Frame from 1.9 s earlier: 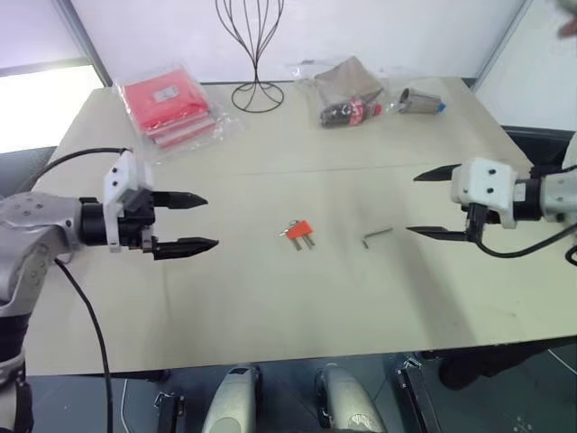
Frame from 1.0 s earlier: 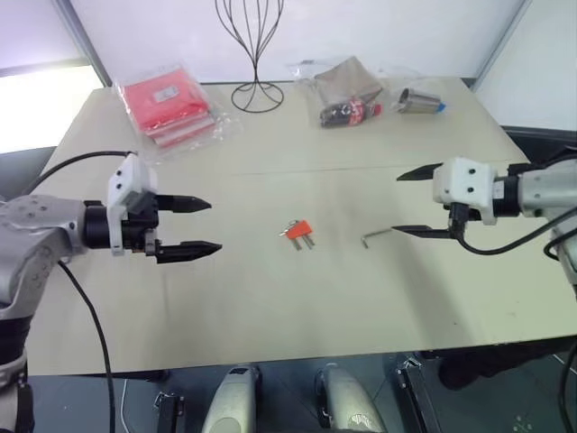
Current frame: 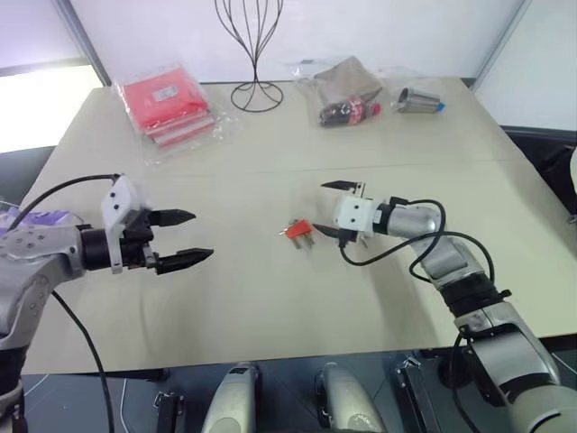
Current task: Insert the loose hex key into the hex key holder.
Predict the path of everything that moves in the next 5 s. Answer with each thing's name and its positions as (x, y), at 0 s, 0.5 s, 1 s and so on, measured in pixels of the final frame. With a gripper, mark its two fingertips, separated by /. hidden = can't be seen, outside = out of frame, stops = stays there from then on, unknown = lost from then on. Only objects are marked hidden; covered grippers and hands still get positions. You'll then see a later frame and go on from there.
orange hex key holder: (298, 232) (296, 232) (290, 233) (290, 233) (287, 234) (281, 218) (273, 180) (268, 169) (267, 175) stops
left gripper: (197, 216)/(215, 251) (197, 214)/(215, 249) (197, 214)/(215, 250) (197, 212)/(216, 248) (195, 211)/(216, 248) (209, 197)/(229, 233) (243, 165)/(259, 198) (263, 155)/(276, 187) (268, 152)/(280, 184) (267, 162)/(276, 179) (267, 165)/(276, 176)
right gripper: (320, 185)/(312, 225) (315, 205)/(307, 244) (302, 206)/(294, 244) (305, 210)/(295, 244) (299, 220)/(292, 242) (290, 210)/(288, 224) (284, 172)/(285, 187) (280, 160)/(283, 176) (279, 165)/(281, 181) stops

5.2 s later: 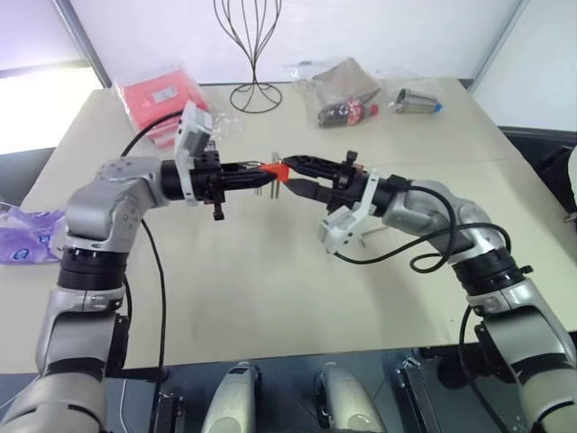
orange hex key holder: (271, 173) (268, 182) (263, 188) (262, 191) (260, 189) (261, 187) (264, 179) (267, 170) (267, 166) stops
metal hex key: (375, 235) (375, 235) (375, 235) (374, 235) (366, 231) (346, 197) (316, 144) (291, 125) (274, 123) (269, 128) (275, 120)
left gripper: (268, 165)/(277, 175) (265, 176)/(273, 185) (261, 183)/(269, 191) (259, 187)/(267, 195) (257, 185)/(265, 194) (258, 182)/(266, 190) (261, 174)/(269, 183) (263, 166)/(271, 174) (264, 161)/(272, 169) stops
right gripper: (281, 161)/(283, 180) (332, 158)/(329, 201) (357, 188)/(356, 228) (362, 204)/(359, 234) (360, 222)/(357, 231) (345, 193)/(344, 197) (317, 137)/(315, 142) (292, 116)/(290, 122) (275, 114)/(272, 120) (270, 118)/(266, 125) (275, 109)/(271, 115)

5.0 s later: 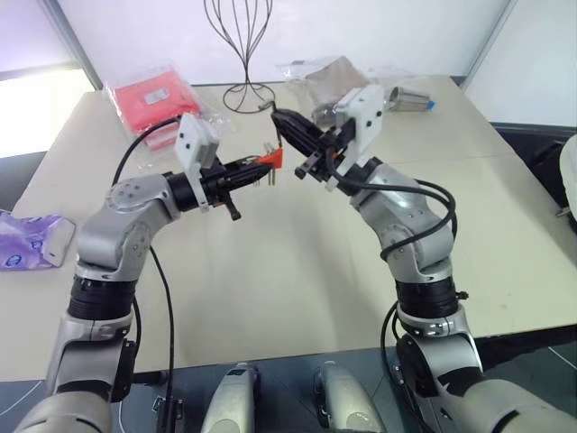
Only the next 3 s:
orange hex key holder: (269, 162) (269, 160) (269, 158) (266, 153) (282, 164) (340, 209) (350, 235)
metal hex key: (275, 120) (275, 119) (275, 120) (274, 130) (289, 161) (346, 208) (354, 235)
left gripper: (265, 158)/(273, 165) (265, 155)/(273, 163) (265, 152)/(273, 159) (262, 148)/(271, 156) (278, 160)/(287, 166) (335, 204)/(343, 210) (346, 230)/(353, 236)
right gripper: (275, 109)/(271, 115) (275, 109)/(271, 115) (274, 109)/(270, 116) (285, 118)/(274, 132) (341, 156)/(311, 193) (387, 181)/(362, 226) (389, 180)/(362, 225)

